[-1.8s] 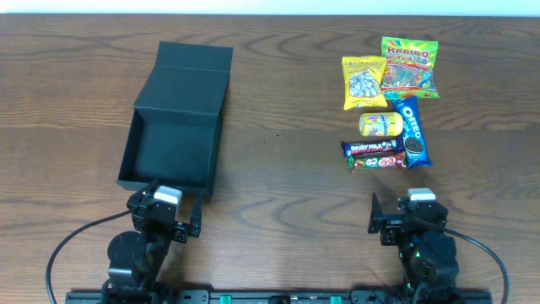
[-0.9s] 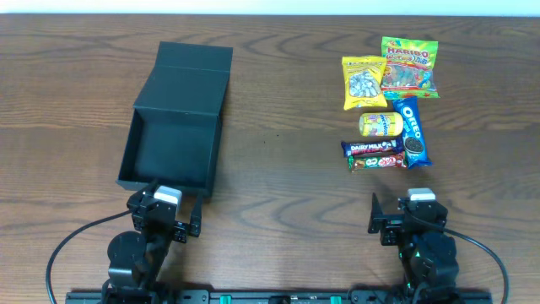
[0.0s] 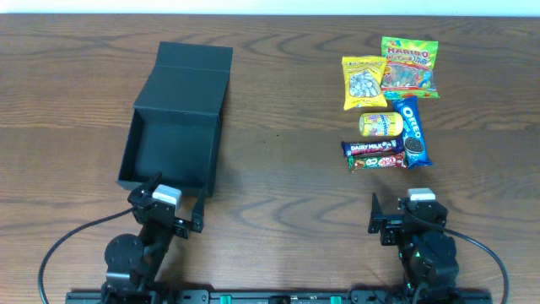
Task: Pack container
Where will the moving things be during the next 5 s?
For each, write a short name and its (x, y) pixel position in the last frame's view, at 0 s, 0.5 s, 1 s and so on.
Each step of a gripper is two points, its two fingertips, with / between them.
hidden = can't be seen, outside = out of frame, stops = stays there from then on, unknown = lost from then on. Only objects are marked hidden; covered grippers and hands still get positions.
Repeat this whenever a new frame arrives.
black box with open lid: (177, 121) (177, 121) (177, 121) (176, 120) (202, 118) (249, 122) (268, 125) (268, 126) (268, 126) (266, 121) (271, 121)
robot's left gripper: (162, 173)/(204, 187) (173, 124)/(215, 140) (200, 123)/(235, 136) (200, 148)/(217, 152) (218, 149)/(219, 149) (295, 161)/(296, 161) (299, 152)/(335, 158) (186, 125)/(230, 129) (199, 142)/(233, 152) (219, 155)/(220, 155) (235, 161)/(236, 161)

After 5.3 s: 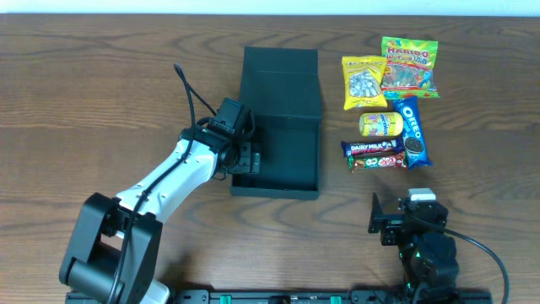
blue Oreo pack: (412, 132) (412, 132) (412, 132) (412, 132) (412, 132) (412, 132) (412, 132) (412, 132) (413, 132) (418, 129) (425, 124)
robot's left gripper: (219, 162)/(255, 163) (204, 139)/(247, 143) (169, 192)/(216, 198) (171, 191)/(217, 196) (175, 188)/(221, 196) (176, 188)/(221, 197) (177, 187)/(222, 195) (180, 185)/(225, 193) stops
robot's right gripper: (375, 195)/(421, 193) (375, 195)/(421, 193) (373, 195)/(418, 192) (339, 203)/(360, 203) (332, 190)/(353, 186) (377, 123)/(420, 124) (404, 128)/(443, 135) (402, 138)/(434, 141) (404, 142)/(432, 144) (408, 143)/(427, 145) (415, 142)/(428, 144)

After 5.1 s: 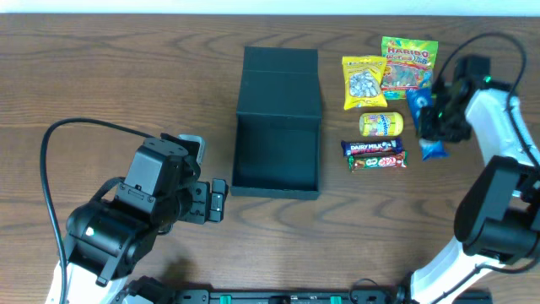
blue Oreo pack: (426, 123) (392, 86) (305, 91) (272, 114) (277, 136) (278, 140) stops
robot's left gripper: (181, 182)/(226, 190) (183, 175)/(228, 183) (165, 175)/(213, 186) (162, 177)/(210, 188) stops
robot's right gripper: (421, 133)/(434, 135) (403, 88)/(416, 88) (296, 104)/(305, 93) (285, 136)/(290, 125) (281, 149)/(294, 117) (275, 137)/(295, 108) (366, 62)/(407, 59) (425, 69)/(451, 93) (417, 77)/(435, 106) (411, 75)/(423, 96) (411, 91)/(411, 91)

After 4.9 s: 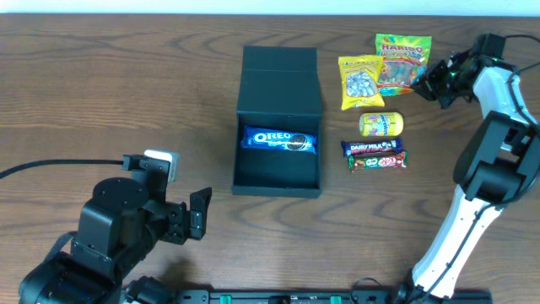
green Haribo bag: (402, 64) (399, 80) (476, 44) (405, 56) (341, 113) (309, 141) (299, 149) (289, 156) (285, 160) stops
robot's right gripper: (413, 87)/(413, 87) (419, 100)/(419, 100) (477, 29)/(477, 29) (408, 43)/(408, 43) (344, 117)/(344, 117) (284, 132)/(284, 132) (269, 153)/(269, 153) (275, 158)/(312, 165) (297, 130)/(309, 129) (293, 164)/(338, 165) (278, 175)/(303, 178)

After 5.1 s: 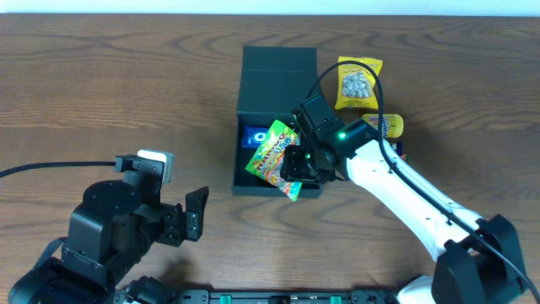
green Haribo bag: (281, 160) (273, 156) (274, 152) (278, 149) (277, 150) (276, 151) (276, 152) (277, 153) (276, 153) (277, 155) (278, 159)
robot's right gripper: (281, 174)/(296, 176) (281, 171)/(281, 171) (290, 164)/(290, 164) (294, 161)/(294, 161) (294, 152)/(295, 151) (285, 130)/(299, 118) (265, 139)/(265, 139) (269, 159)/(269, 159) (261, 135)/(261, 135) (265, 152)/(265, 152) (271, 148)/(271, 148)

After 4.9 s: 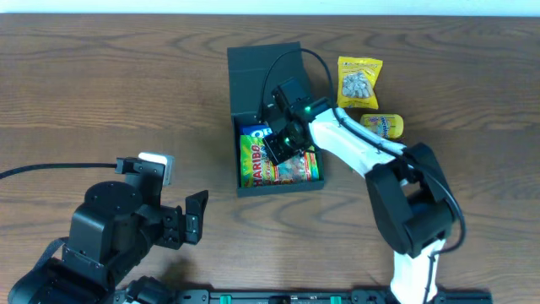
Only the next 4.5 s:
robot's right gripper: (269, 155)/(269, 155) (287, 143)/(287, 143) (294, 150)/(294, 150) (276, 135)/(276, 135) (253, 149)/(253, 149) (253, 160)/(253, 160) (281, 141)/(281, 141) (305, 137)/(305, 137) (306, 144)/(306, 144) (290, 134)/(290, 134)

